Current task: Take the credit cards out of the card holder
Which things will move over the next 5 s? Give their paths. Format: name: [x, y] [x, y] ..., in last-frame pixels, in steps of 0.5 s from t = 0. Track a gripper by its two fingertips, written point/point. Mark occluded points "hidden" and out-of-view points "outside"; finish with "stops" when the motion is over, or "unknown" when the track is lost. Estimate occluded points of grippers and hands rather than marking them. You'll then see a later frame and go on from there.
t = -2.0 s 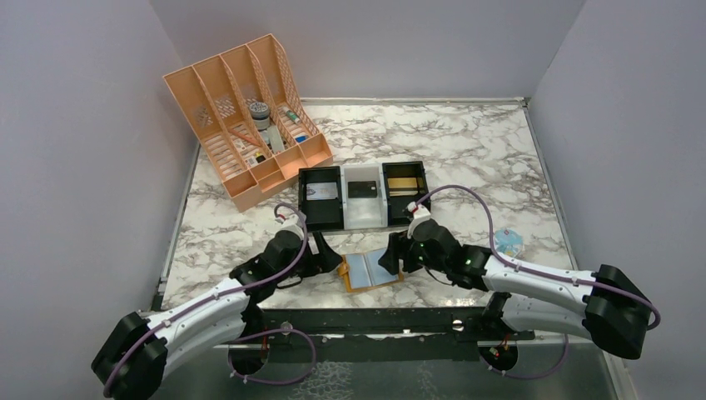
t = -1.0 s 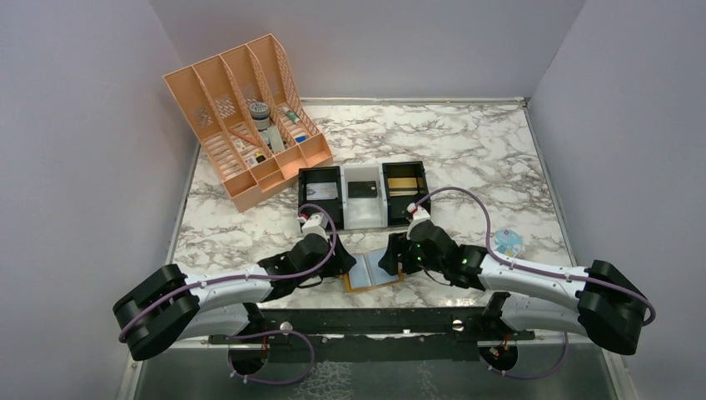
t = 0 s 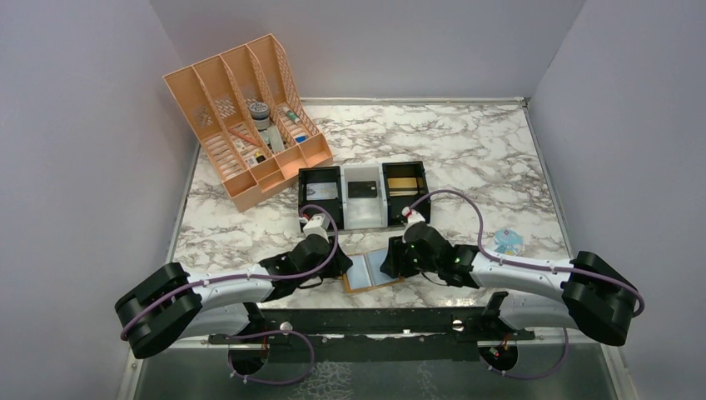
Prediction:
robot's left gripper: [345, 262]/[352, 262] [345, 262]/[351, 262] [346, 263]/[351, 262] [346, 263]/[351, 262] [346, 263]/[351, 262] [346, 262]/[351, 262] [347, 262]/[351, 262] [339, 264]/[349, 263] [333, 270]/[342, 270] [334, 272]/[337, 272] [336, 272]/[337, 272]
robot's right gripper: [382, 268]/[392, 265] [381, 268]/[389, 266] [374, 266]/[382, 263] [380, 265]/[390, 263] [381, 267]/[391, 265] [367, 267]/[376, 265] [360, 271]/[368, 269] [362, 270]/[370, 269] [371, 266]/[381, 264] [370, 271]/[379, 268] [369, 272]/[378, 269]

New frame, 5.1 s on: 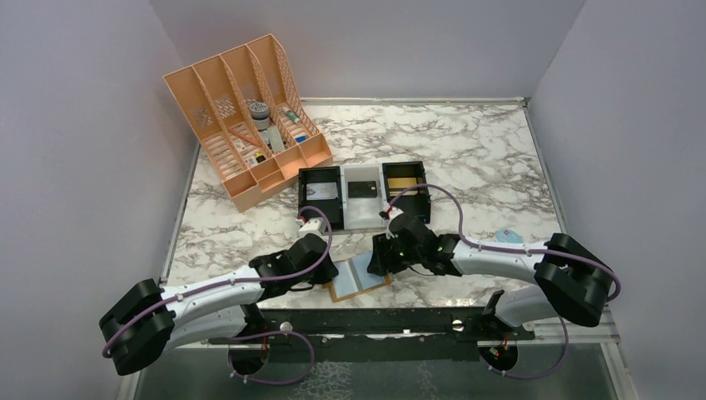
robot's right gripper: [369, 270]/[379, 266] [364, 267]/[374, 263] [365, 269]/[375, 266] [368, 269]/[378, 266] [361, 273]/[369, 270] [349, 281]/[356, 278] [360, 258]/[371, 252] [373, 266]/[386, 262] [375, 268]/[385, 264] [372, 267]/[380, 264] [363, 270]/[370, 266]

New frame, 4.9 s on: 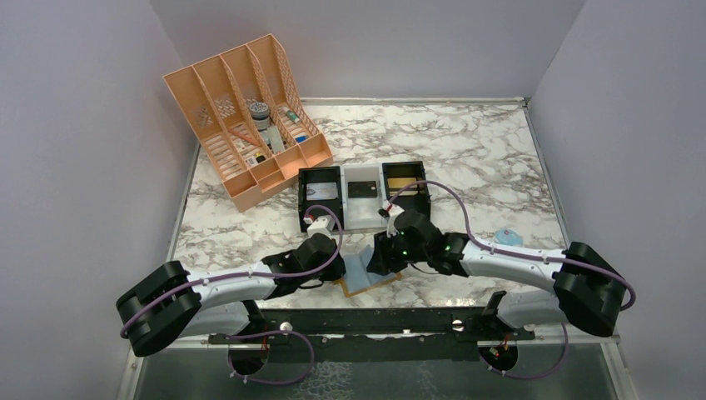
robot's left gripper: [348, 267]/[348, 267] [335, 266]/[343, 266] [332, 264]/[340, 263] [350, 267]/[358, 267] [347, 275]/[352, 275] stops
robot's right gripper: [368, 269]/[374, 266] [354, 275]/[362, 271] [358, 272]/[366, 268] [363, 267]/[370, 265] [363, 267]/[370, 265] [363, 270]/[369, 268] [362, 270]/[368, 268] [365, 271]/[367, 270] [372, 269]/[372, 269] [368, 273]/[371, 273] [373, 269]/[373, 269]

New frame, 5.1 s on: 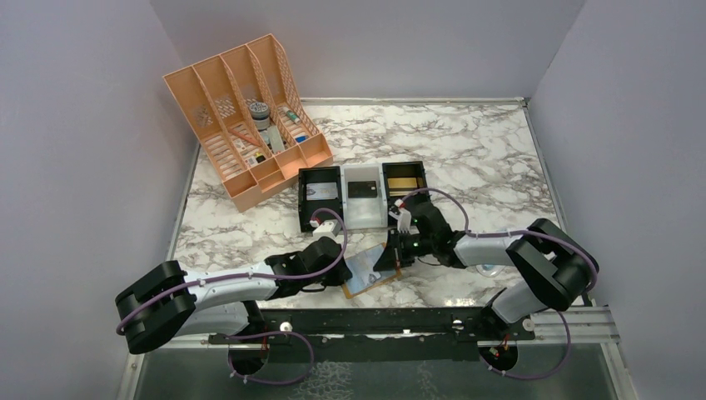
silver credit card: [367, 269] [369, 267] [370, 266] [371, 266] [372, 265] [372, 265] [374, 256] [378, 239] [377, 222] [368, 209] [344, 205]
robot's left gripper: [349, 275]/[351, 275] [349, 275]/[351, 275] [350, 274]/[352, 274] [352, 273]/[354, 273] [353, 273]/[354, 273] [355, 273]/[356, 273] [355, 273]/[356, 273] [337, 267]/[351, 268] [308, 246]/[335, 244] [283, 209]/[312, 201] [274, 221]/[304, 212]
robot's right gripper: [375, 268]/[375, 268] [375, 271]/[377, 271] [367, 269]/[370, 269] [366, 270]/[366, 270] [372, 269]/[373, 269] [369, 269]/[371, 270] [373, 260]/[373, 260] [381, 239]/[381, 239] [380, 232]/[380, 232] [377, 203]/[377, 203] [348, 205]/[348, 205]

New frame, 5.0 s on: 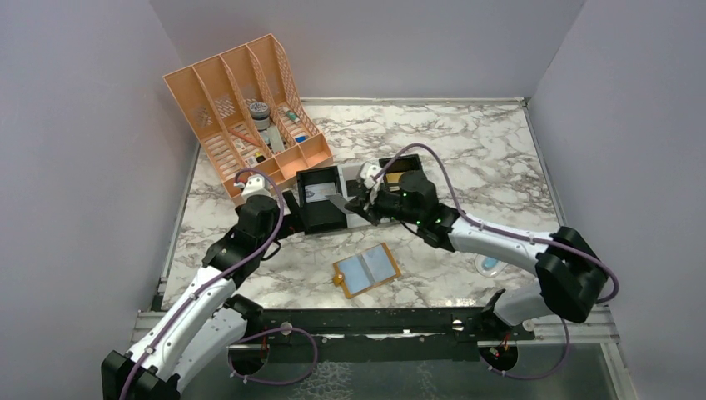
silver credit card: [342, 204] hidden hidden hidden hidden hidden hidden [322, 191] stops
robot's left gripper: [273, 221]/[303, 212] [256, 221]/[286, 207] [251, 218]/[281, 204] [248, 217]/[279, 202] [249, 216]/[279, 202] [254, 213]/[285, 200] [265, 213]/[296, 203] [291, 228]/[319, 224] [304, 232]/[330, 231] [321, 240]/[340, 238] [340, 264]/[356, 264]
robot's right gripper: [346, 205]/[346, 205] [325, 193]/[325, 193] [320, 186]/[320, 186] [318, 184]/[318, 182] [318, 190]/[319, 182] [319, 196]/[319, 185] [320, 196]/[323, 185] [345, 213]/[353, 206] [362, 233]/[371, 231] [362, 236]/[370, 235] [381, 252]/[389, 250]

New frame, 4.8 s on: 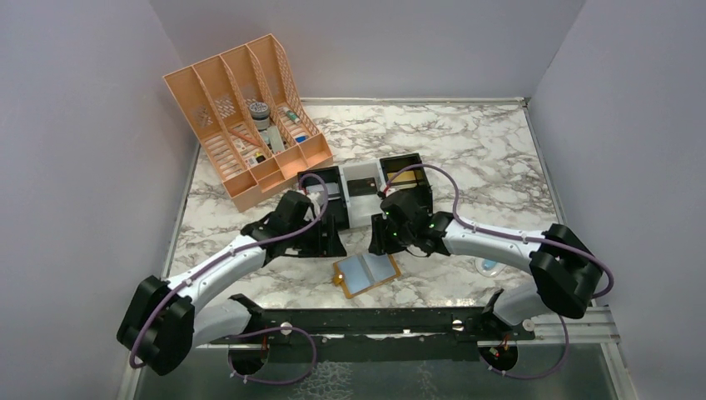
robot's left gripper: [328, 254]/[346, 253] [343, 262]/[359, 262] [335, 268]/[352, 267] [335, 272]/[344, 272] [339, 268]/[345, 268] stops
robot's right gripper: [371, 249]/[379, 247] [386, 257]/[393, 255] [384, 262]/[390, 260] [385, 263]/[387, 262] [382, 260]/[386, 259] [385, 262]/[390, 261] [385, 260]/[392, 259] [385, 265]/[390, 264] [383, 262]/[384, 262] [383, 262]/[391, 261] [387, 265]/[392, 264]

